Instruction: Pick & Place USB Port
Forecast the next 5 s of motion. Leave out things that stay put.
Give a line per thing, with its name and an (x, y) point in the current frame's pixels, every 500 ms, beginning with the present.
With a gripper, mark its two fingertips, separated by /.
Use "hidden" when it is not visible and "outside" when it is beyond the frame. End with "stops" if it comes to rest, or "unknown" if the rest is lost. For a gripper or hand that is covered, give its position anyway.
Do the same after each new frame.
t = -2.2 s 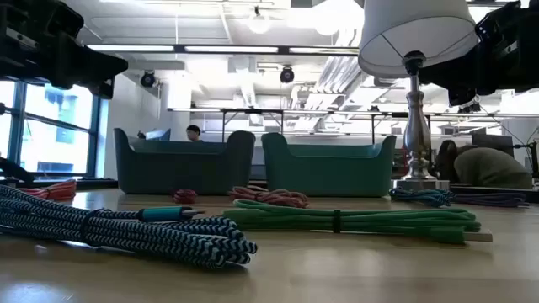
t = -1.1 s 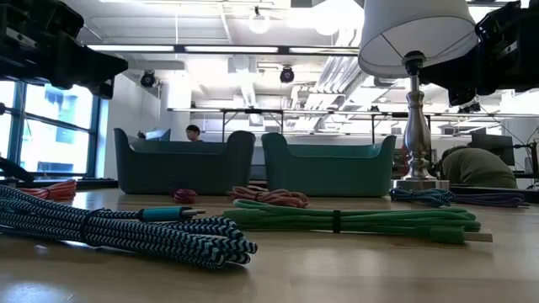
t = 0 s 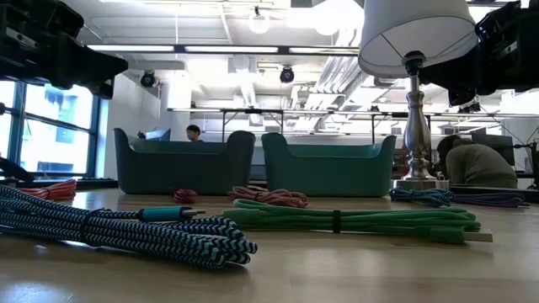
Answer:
robot's left gripper: (125, 69)/(125, 69) (125, 69)/(125, 69) (125, 69)/(125, 69) (125, 69)/(125, 69) (124, 68)/(124, 68) (122, 61)/(122, 61) (132, 80)/(132, 80) (135, 84)/(130, 84) (140, 75)/(130, 77) (141, 75)/(130, 77) (138, 73)/(126, 74)
robot's right gripper: (418, 73)/(418, 73) (418, 72)/(418, 72) (418, 64)/(418, 64) (418, 65)/(418, 65) (418, 74)/(418, 74) (418, 75)/(418, 75) (404, 82)/(404, 82) (454, 124)/(450, 121) (492, 175)/(483, 165) (492, 218)/(485, 210) (484, 216)/(484, 215)

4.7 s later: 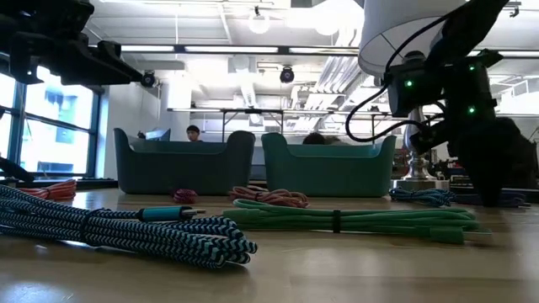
purple cable bundle: (486, 199) (483, 199) (436, 118) (324, 13) (261, 14) (251, 19) (249, 22) (248, 25) (231, 37) (189, 67) (164, 88)
blue braided cable bundle: (422, 197) (418, 197) (402, 197) stops
robot's left gripper: (140, 75)/(130, 77) (139, 70)/(128, 69) (151, 21)/(140, 15) outside outside outside outside outside outside (183, 51)/(183, 51) (174, 118)/(173, 118)
robot's right gripper: (490, 218)/(486, 214) (493, 210)/(492, 209) (428, 102)/(428, 102) (308, 1)/(308, 1) (245, 16)/(245, 16) (245, 20)/(245, 20) (243, 26)/(243, 26) (243, 32)/(243, 32) (245, 31)/(245, 31) (275, 25)/(276, 22) (277, 24)/(278, 22)

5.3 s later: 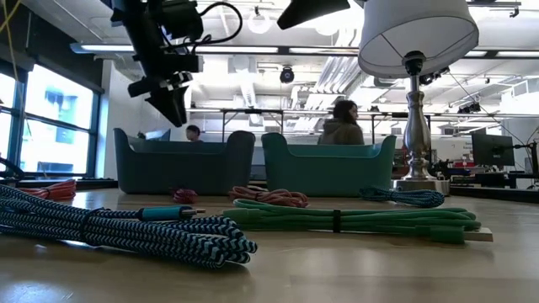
dark red cable bundle: (184, 196) (184, 196) (184, 196) (184, 196) (182, 194) (169, 183) (155, 172) (152, 71) (167, 5) (188, 3) (207, 12)
robot's left gripper: (182, 122)/(178, 125) (192, 90)/(176, 87) (168, 120)/(151, 119) (174, 166)/(157, 166) (191, 166)/(175, 167) (182, 197)/(165, 197) (156, 197)/(153, 196) (148, 72)/(145, 72) outside outside outside
robot's right gripper: (278, 26)/(279, 24) (284, 33)/(284, 30) (303, 33)/(298, 30) (324, 10)/(315, 11) (330, 13)/(321, 14) (333, 15)/(324, 17) (336, 16)/(326, 19) (357, 18)/(343, 19) outside outside outside

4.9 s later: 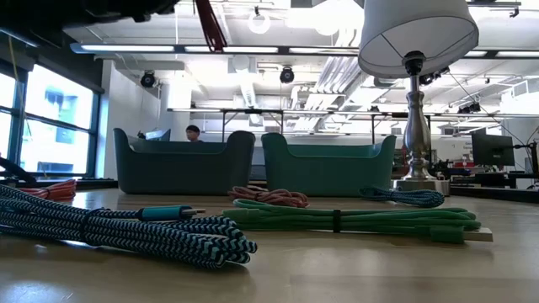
dark red cable bundle: (205, 9) (217, 24) (246, 28) (254, 31) (268, 34) (307, 38) (323, 76) (323, 124) hidden hidden hidden
robot's left gripper: outside outside outside outside (256, 2)/(252, 1) (235, 34)/(232, 35) (205, 10)/(201, 10) (202, 25)/(198, 26) (200, 33)/(195, 34) (196, 30)/(190, 30) (194, 30)/(187, 29)
robot's right gripper: outside outside outside outside outside (307, 23)/(307, 22) (315, 82)/(315, 81) (311, 112)/(314, 110) (309, 95)/(309, 98) (362, 44)/(345, 66) (419, 152)/(390, 165)

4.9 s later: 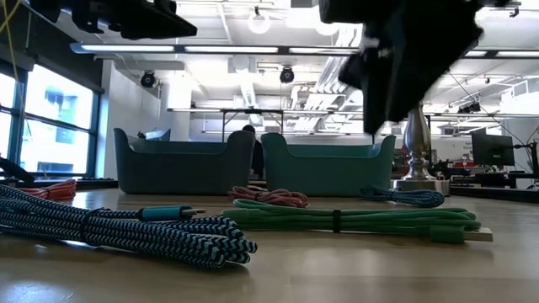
green USB cable bundle: (354, 222) (358, 222) (341, 222) (319, 145) (348, 26) hidden hidden (261, 3) (249, 4) (211, 28) (186, 91)
robot's left gripper: (195, 29)/(188, 28) (185, 41)/(176, 39) (176, 31)/(165, 26) (192, 36)/(181, 32) (222, 25)/(214, 22) outside outside outside outside (220, 41)/(219, 41) (191, 100)/(190, 100)
robot's right gripper: (395, 125)/(373, 138) (441, 212)/(402, 222) (390, 265)/(385, 263) (348, 146)/(347, 146) outside outside outside outside outside outside outside

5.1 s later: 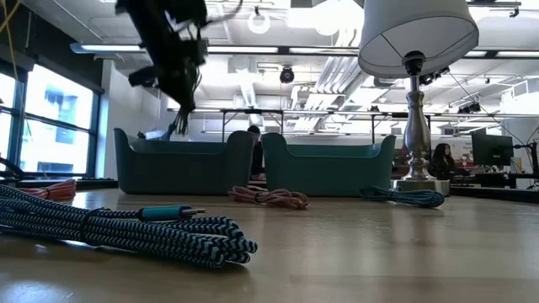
black-and-white braided cable bundle: (108, 229) (108, 229) (108, 229) (108, 229) (108, 229) (108, 229) (108, 229) (118, 226) (151, 199) (239, 86) (272, 13)
robot's left gripper: (189, 112)/(188, 112) (189, 120)/(179, 123) (171, 54)/(154, 42) outside (99, 46)/(31, 30) (104, 110)/(37, 99) (115, 146)/(59, 142) (82, 200)/(12, 203) (76, 224)/(68, 225) (216, 79)/(215, 79) (305, 12)/(305, 12)
robot's right gripper: outside outside (294, 11)/(296, 5) outside outside outside outside outside outside outside outside

